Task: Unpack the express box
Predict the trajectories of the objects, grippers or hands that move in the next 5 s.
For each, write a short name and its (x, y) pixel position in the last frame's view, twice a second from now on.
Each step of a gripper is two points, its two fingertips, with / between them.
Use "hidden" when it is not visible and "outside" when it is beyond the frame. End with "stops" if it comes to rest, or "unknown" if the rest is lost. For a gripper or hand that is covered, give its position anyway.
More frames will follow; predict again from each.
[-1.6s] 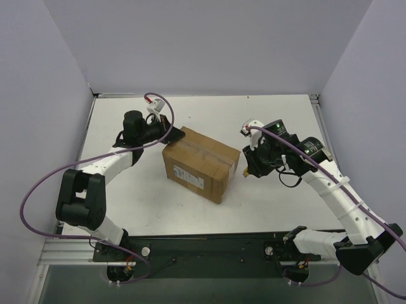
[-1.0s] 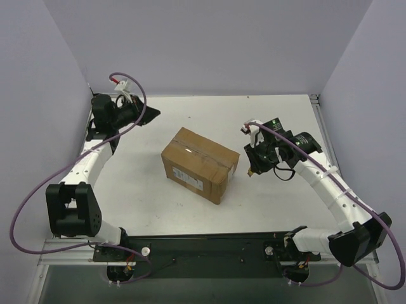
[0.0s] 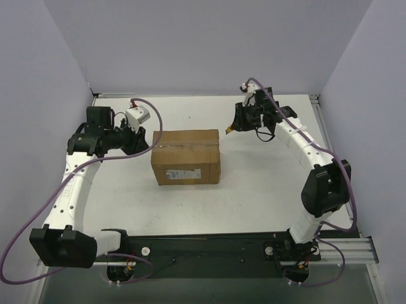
yellow utility knife: (236, 126) (245, 132) (250, 135) (246, 129) (242, 128) (239, 129) (237, 131) (236, 132) (234, 130) (232, 127) (230, 125)
robot's left gripper: (145, 144)/(150, 149) (194, 154)/(195, 170) (210, 150)/(210, 166) (210, 148)/(211, 163) (212, 153)/(213, 168) (212, 152)/(214, 167) (213, 150)/(215, 165) (212, 145)/(216, 159) (211, 143)/(216, 155) stops
robot's right gripper: (232, 128)/(234, 128) (253, 136)/(254, 137) (247, 135)/(248, 137) (242, 131)/(243, 132) (238, 129)/(238, 131) (236, 130)/(237, 131) (233, 132)/(234, 133) (232, 136)/(233, 138) (234, 134)/(235, 136) (232, 126)/(233, 128) (226, 126)/(227, 128)

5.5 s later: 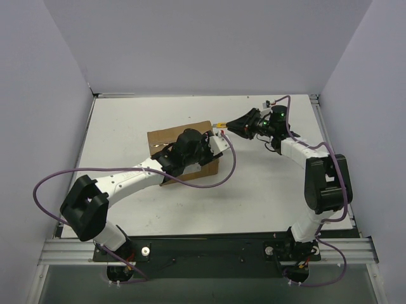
brown cardboard box: (183, 153) (183, 151) (183, 148) (183, 147) (183, 147) (184, 148) (182, 152) (180, 156) (180, 157) (184, 155) (193, 151)
yellow utility knife: (230, 125) (231, 125) (233, 126) (239, 127) (234, 142) (226, 156) (222, 143) (218, 128) (224, 145) (235, 164) (245, 161)
robot's left gripper: (209, 142)/(214, 153) (209, 140)/(215, 150) (209, 136)/(214, 146) (208, 135)/(214, 144) (205, 125)/(211, 135) (159, 110)/(159, 110) (163, 127)/(163, 127) (172, 154)/(172, 154) (156, 157)/(156, 157) (172, 182)/(172, 182) (202, 159)/(203, 160)
robot's right gripper: (226, 127)/(227, 128) (227, 128)/(228, 129) (229, 129)/(230, 130) (234, 130)/(235, 131) (239, 142)/(240, 142) (222, 160)/(223, 159) (215, 139)/(217, 138) (199, 122)/(201, 121) (232, 140)/(234, 139) (233, 169)/(235, 168) (243, 163)/(244, 162)

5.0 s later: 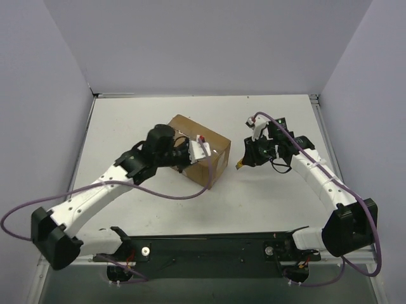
brown cardboard box: (193, 151) (192, 152) (189, 156) stops
yellow utility knife: (246, 161) (240, 156) (234, 151) (239, 145) (252, 137) (252, 131) (252, 133) (251, 134) (247, 134) (243, 136) (241, 137)
robot's left gripper: (202, 159)/(203, 160) (151, 108)/(151, 108) (157, 136)/(157, 136) (144, 160)/(144, 160) (168, 146)/(174, 159) (198, 156)/(199, 171) (212, 165)/(211, 180) (219, 160)/(219, 173) (219, 155)/(221, 169) (211, 157)/(213, 170) (211, 156)/(213, 170)
robot's right gripper: (243, 163)/(244, 162) (236, 157)/(238, 157) (231, 153)/(233, 152) (230, 155)/(232, 154) (248, 144)/(250, 144) (250, 131)/(252, 132) (249, 135)/(249, 136) (248, 136)/(249, 137) (245, 136)/(246, 137) (241, 137)/(241, 139) (238, 139)/(239, 140)

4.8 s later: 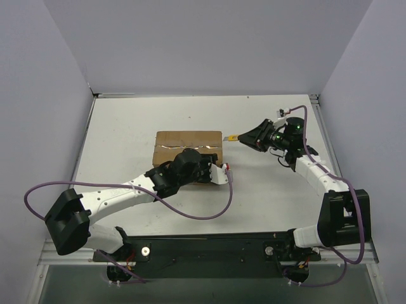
brown cardboard box: (188, 158) (187, 157) (187, 157) (186, 155) (185, 153) (185, 150) (185, 147) (186, 146) (186, 146) (185, 143) (185, 142)
yellow utility knife: (241, 137) (240, 137) (239, 136) (238, 134) (237, 132) (237, 133) (237, 136) (237, 135) (237, 134) (235, 137) (233, 144)
robot's left gripper: (211, 156)/(213, 170) (211, 156)/(213, 170) (210, 155)/(212, 168) (208, 153)/(211, 165) (208, 150)/(211, 163) (207, 149)/(209, 161) (206, 147)/(210, 158) (207, 146)/(211, 157) (208, 144)/(212, 156) (207, 139)/(212, 150) (207, 139)/(212, 149)
robot's right gripper: (238, 139)/(239, 140) (238, 138)/(239, 139) (236, 138)/(237, 139) (234, 136)/(235, 137) (234, 134)/(234, 136) (234, 135)/(235, 136) (234, 138)/(234, 139) (234, 138)/(235, 139) (234, 137)/(234, 138) (230, 144)/(230, 146) (228, 151)/(229, 153)

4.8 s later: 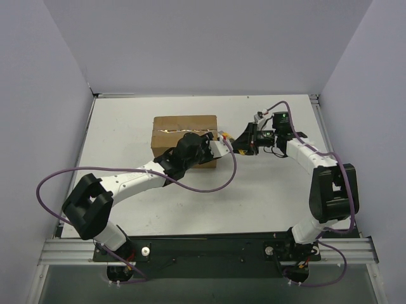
yellow utility knife: (232, 143) (234, 147) (247, 149) (242, 145) (227, 142) (222, 141) (224, 137) (226, 125) (223, 125) (222, 125) (238, 115)
robot's left gripper: (207, 139)/(212, 149) (207, 139)/(212, 149) (207, 140)/(213, 152) (199, 118)/(202, 133) (207, 139)/(208, 153) (211, 136)/(212, 145) (215, 138)/(215, 138) (215, 129)/(215, 129) (213, 129)/(213, 129) (211, 132)/(211, 132) (201, 126)/(204, 130)
robot's right gripper: (228, 150)/(228, 151) (228, 155)/(228, 156) (241, 161)/(242, 162) (247, 157)/(248, 155) (230, 151)/(230, 148) (226, 148)/(227, 145) (228, 142)/(232, 133) (232, 130)/(237, 125) (221, 129)/(224, 125) (219, 129)/(220, 129) (237, 116)/(238, 115)

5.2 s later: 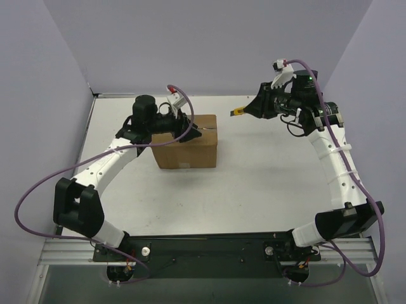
yellow utility knife: (247, 110) (254, 125) (239, 119) (234, 124) (235, 126) (235, 124) (233, 125) stops
robot's left gripper: (198, 127)/(203, 134) (200, 140)/(203, 154) (206, 133)/(209, 146) (206, 133)/(209, 147) (206, 135)/(209, 148) stops
robot's right gripper: (245, 110)/(247, 109) (252, 125)/(253, 126) (238, 118)/(239, 119) (232, 123)/(233, 123) (232, 127)/(234, 128) (232, 124)/(234, 125) (230, 125)/(231, 126) stops

